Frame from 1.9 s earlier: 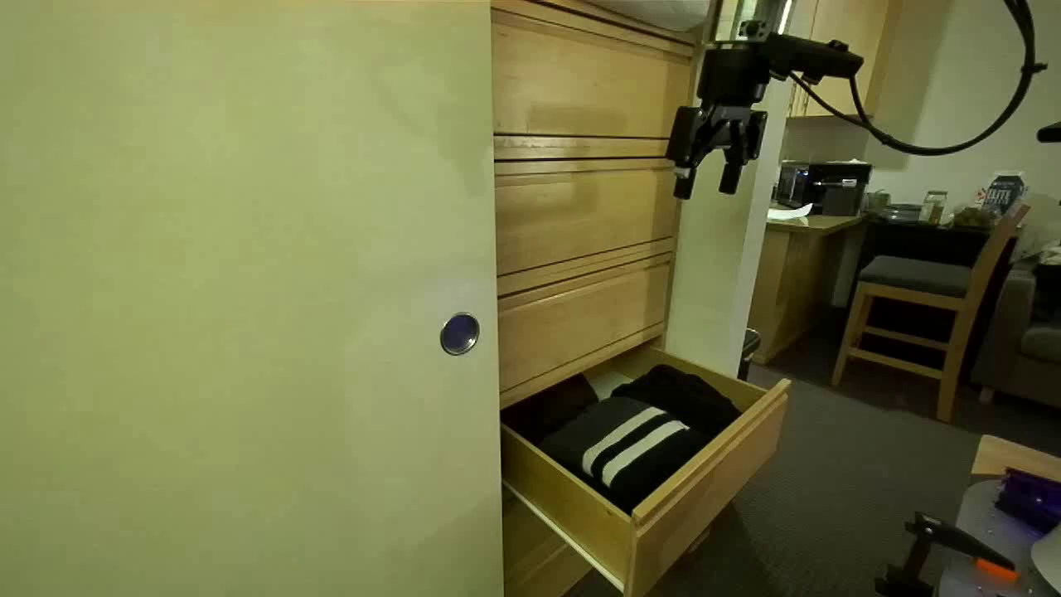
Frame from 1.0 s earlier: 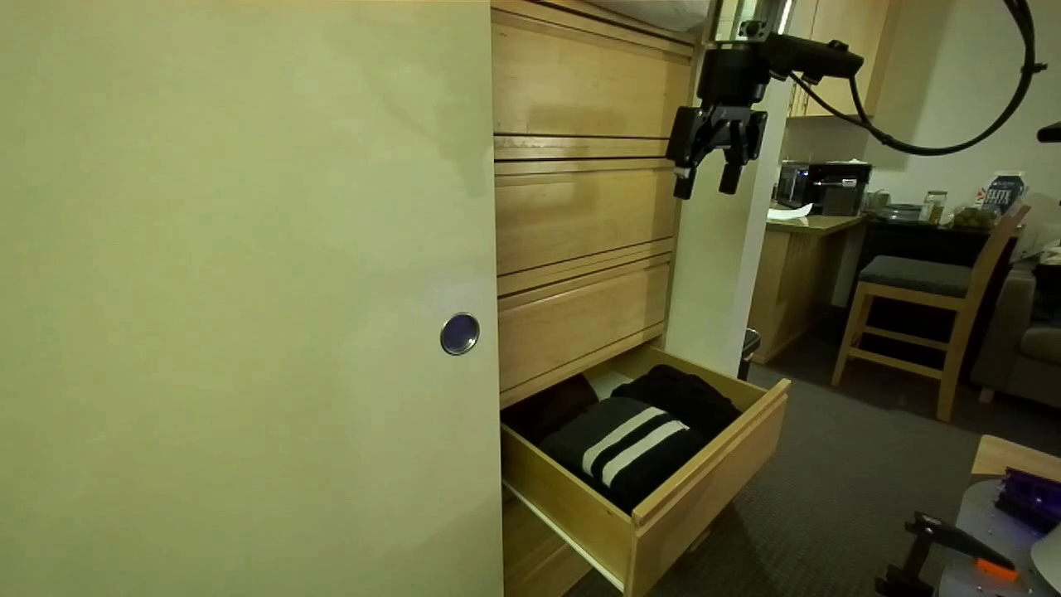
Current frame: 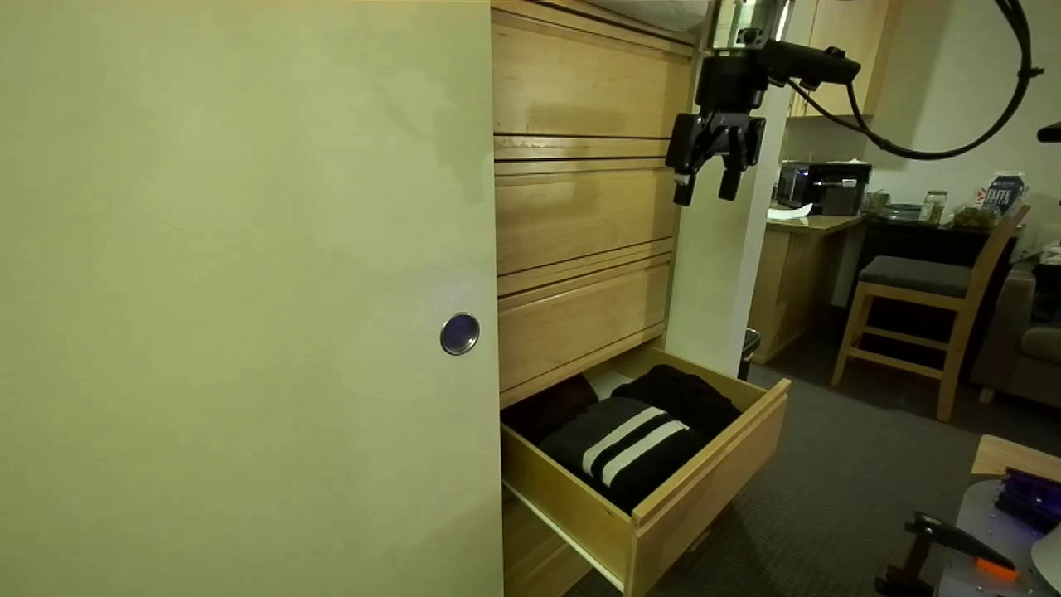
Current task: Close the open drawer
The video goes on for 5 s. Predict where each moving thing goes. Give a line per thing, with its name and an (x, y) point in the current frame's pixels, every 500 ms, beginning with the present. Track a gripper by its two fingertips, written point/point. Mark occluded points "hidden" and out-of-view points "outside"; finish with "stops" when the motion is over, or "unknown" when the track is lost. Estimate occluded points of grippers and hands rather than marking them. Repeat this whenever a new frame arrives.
gripper: (726, 199)/(684, 204) (738, 240)/(699, 251) (751, 279)/(719, 296) (762, 307)/(737, 328) (768, 329)/(748, 355) (764, 358)/(747, 386) (758, 384)/(743, 413) (759, 401)/(744, 430) (759, 412)/(745, 441) (764, 427)/(752, 458) (769, 440)/(758, 472)

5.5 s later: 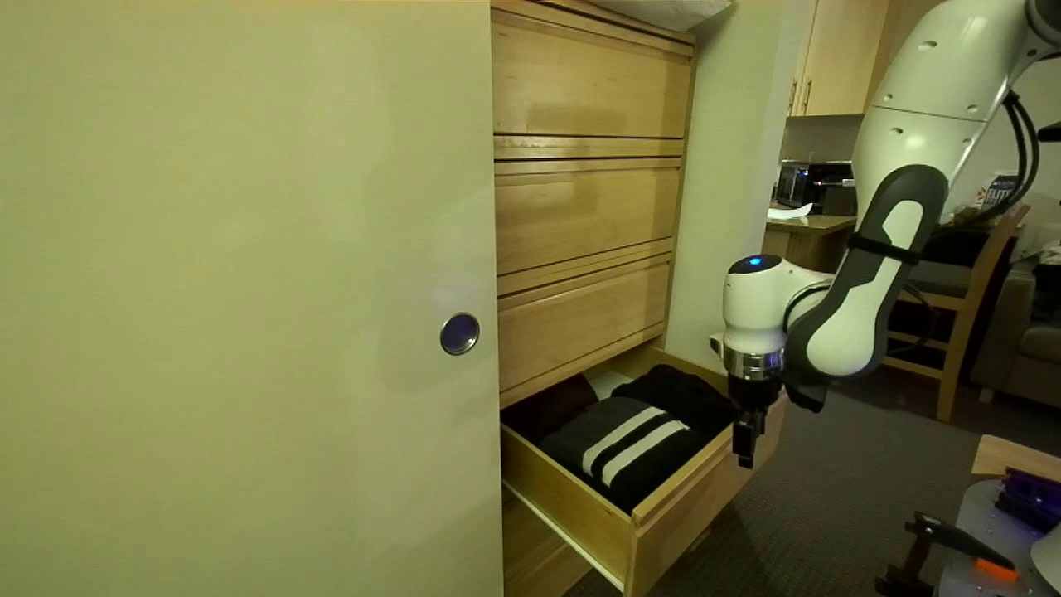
light wooden drawer: (650, 468) (650, 468) (650, 468) (648, 467) (639, 465) (626, 460) (620, 457) (614, 452) (608, 447) (601, 441) (594, 432)
gripper: (757, 434)/(746, 465) (746, 439)/(735, 470) (740, 447)/(729, 479) (737, 446)/(726, 477) (729, 444)/(718, 476) (689, 435)/(675, 466) (673, 434)/(653, 461) (677, 437)/(657, 463) (665, 430)/(644, 455) (637, 416)/(615, 439) (608, 407)/(586, 429)

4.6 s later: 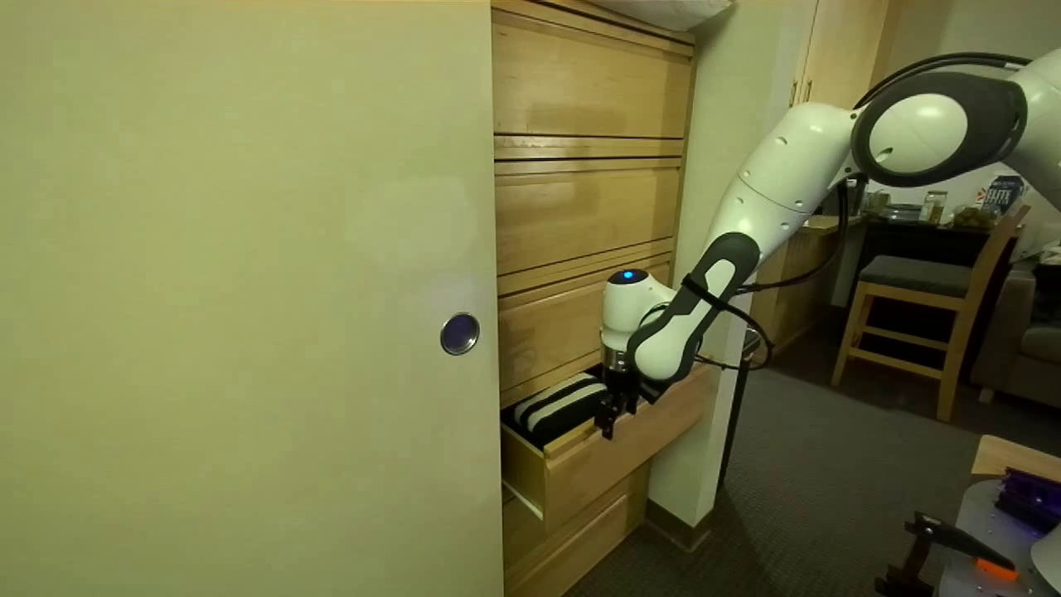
light wooden drawer: (600, 439) (592, 430) (589, 425) (586, 421) stops
gripper: (631, 413)/(608, 436) (604, 407)/(582, 429) (598, 412)/(575, 435) (585, 407)/(562, 429) (572, 404)/(550, 427) (568, 400)/(546, 422) (594, 381)/(571, 401) (633, 347)/(610, 366) (684, 321)/(663, 342) (738, 306)/(720, 330) (754, 292)/(737, 316)

